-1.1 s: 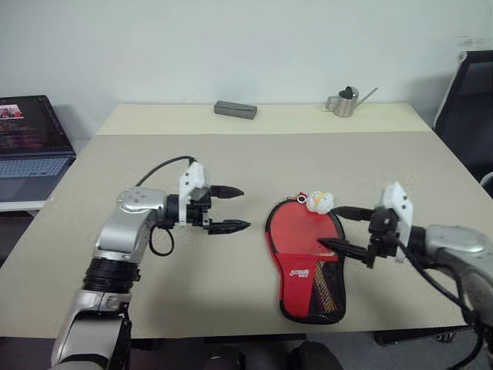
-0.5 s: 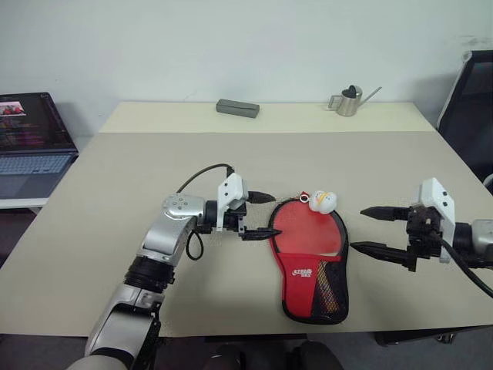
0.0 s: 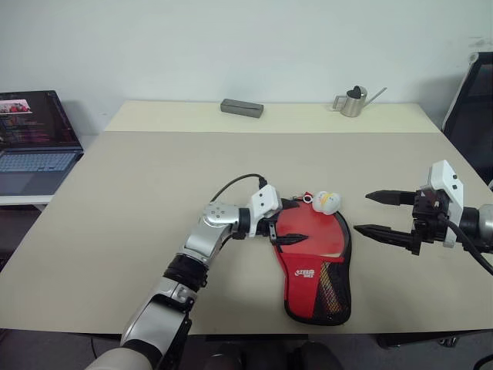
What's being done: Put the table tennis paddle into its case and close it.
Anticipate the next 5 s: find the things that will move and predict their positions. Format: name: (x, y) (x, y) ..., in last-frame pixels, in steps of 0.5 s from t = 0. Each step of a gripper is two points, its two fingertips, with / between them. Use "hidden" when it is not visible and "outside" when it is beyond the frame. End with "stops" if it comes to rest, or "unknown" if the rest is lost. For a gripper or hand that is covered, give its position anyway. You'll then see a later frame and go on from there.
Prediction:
white duck zipper charm: (326, 203) (326, 203) (326, 203) (327, 202) (328, 202) (329, 201) (342, 199) (355, 199) (361, 200) (378, 210) (400, 230)
left gripper: (300, 205)/(309, 237) (309, 213)/(318, 245) (309, 215)/(319, 247) (310, 215)/(320, 247) (311, 216)/(320, 248) (311, 217)/(320, 248) (317, 228)/(322, 249) (321, 241)/(322, 248) stops
right gripper: (365, 196)/(353, 227) (350, 181)/(335, 208) (335, 180)/(318, 200) (330, 187)/(315, 201) (328, 189)/(317, 200) (326, 192)/(320, 199) (339, 190)/(334, 197) (351, 191)/(346, 197) (356, 192)/(351, 198) (372, 201)/(367, 208) (393, 220)/(387, 228)

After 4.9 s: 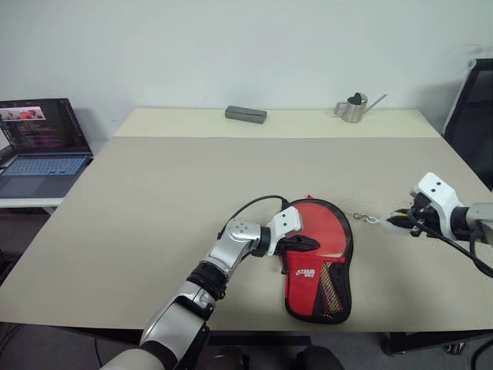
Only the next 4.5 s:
white duck zipper charm: (398, 222) (408, 261) (411, 307) (408, 365) hidden (375, 365) (352, 357) (330, 349) (337, 349) (330, 344)
left gripper: (320, 244)/(320, 247) (322, 246)/(322, 248) (324, 247)/(324, 250) (326, 249)/(326, 251) (327, 250)/(327, 252) (326, 250)/(326, 252) (324, 248)/(324, 251) (321, 247)/(321, 250) (273, 223)/(273, 226) (220, 196)/(221, 198)
right gripper: (391, 213)/(386, 220) (398, 248)/(393, 258) (398, 294)/(394, 308) (399, 352)/(400, 368) (381, 354)/(381, 367) (361, 335)/(355, 344) (358, 269)/(349, 283) (354, 203)/(343, 223) (348, 183)/(335, 199) (345, 169)/(332, 182)

